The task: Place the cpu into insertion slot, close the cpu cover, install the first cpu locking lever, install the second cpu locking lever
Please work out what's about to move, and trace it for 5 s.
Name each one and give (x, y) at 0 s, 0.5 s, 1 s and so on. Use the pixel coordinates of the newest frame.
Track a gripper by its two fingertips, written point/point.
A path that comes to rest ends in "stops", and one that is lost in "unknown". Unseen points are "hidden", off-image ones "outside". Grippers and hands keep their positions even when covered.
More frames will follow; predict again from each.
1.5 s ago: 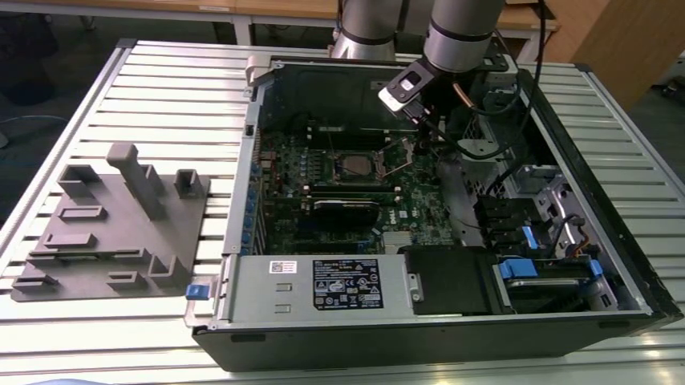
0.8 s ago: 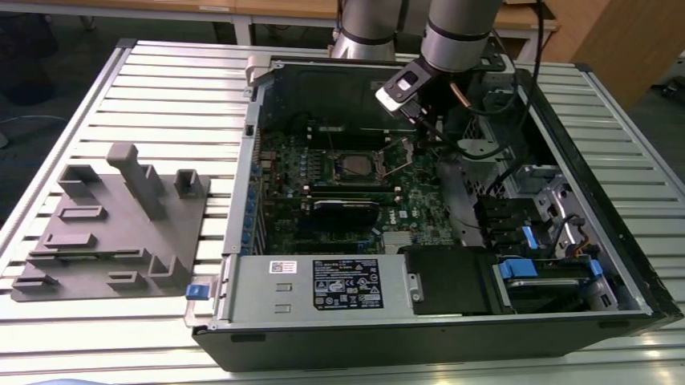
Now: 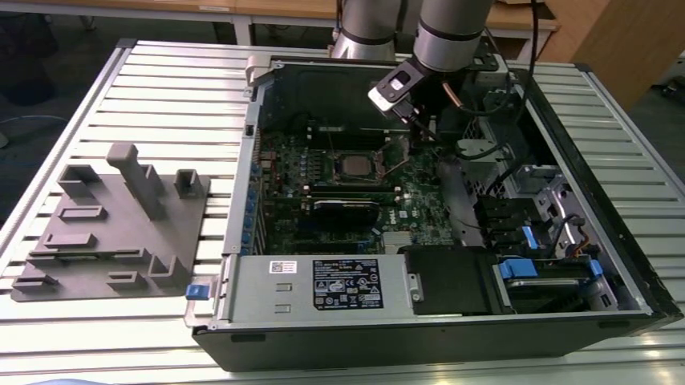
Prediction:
metal CPU socket cover: (394, 155) (391, 153) (389, 152) (383, 151) (379, 151) (374, 151) (370, 154) (366, 157) (363, 160) (359, 162) (358, 164)
gripper: (413, 154)/(413, 154) (408, 154)/(408, 154) (402, 154)/(402, 154) (396, 154)/(396, 154) (390, 154)/(390, 154) (384, 154)/(384, 154) (383, 154)/(383, 154) stops

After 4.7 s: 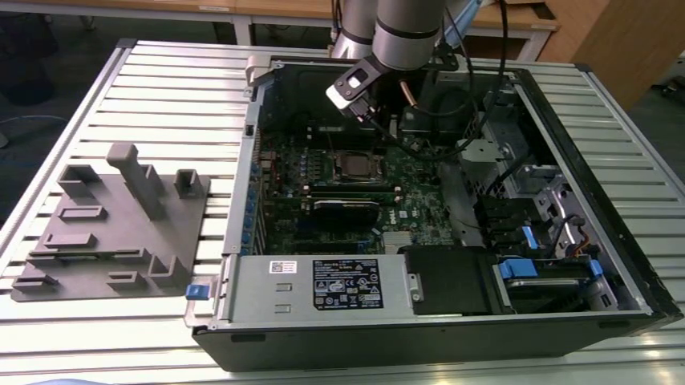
gripper: (380, 154)/(380, 154) (376, 155)/(376, 154) (369, 156)/(369, 155) (365, 156)/(365, 156) stops

